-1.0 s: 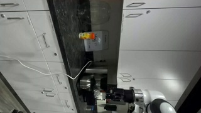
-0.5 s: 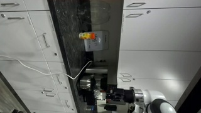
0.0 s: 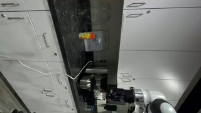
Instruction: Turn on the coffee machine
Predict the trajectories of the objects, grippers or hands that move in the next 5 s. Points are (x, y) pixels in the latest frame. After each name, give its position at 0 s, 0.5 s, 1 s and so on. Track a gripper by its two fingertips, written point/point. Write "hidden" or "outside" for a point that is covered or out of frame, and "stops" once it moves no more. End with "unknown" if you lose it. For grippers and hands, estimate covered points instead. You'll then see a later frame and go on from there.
gripper: (106, 97)/(106, 92) (108, 97)/(108, 91) (113, 100)/(112, 94) (116, 104)/(115, 100) (117, 105)/(116, 101) (118, 104)/(117, 100) (116, 102)/(115, 100) (114, 99)/(114, 98) (113, 97)/(113, 97) (112, 94)/(112, 94) (111, 92)/(111, 92)

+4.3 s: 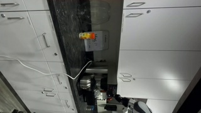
gripper: (112, 95)/(112, 95) (111, 93)/(111, 93) (111, 91)/(111, 91) (111, 90)/(111, 90) (110, 89)/(110, 89) (110, 89)/(110, 89) (111, 89)/(111, 89) (111, 89)/(111, 89) (113, 91)/(113, 91) (111, 94)/(111, 94) (112, 94)/(112, 94)

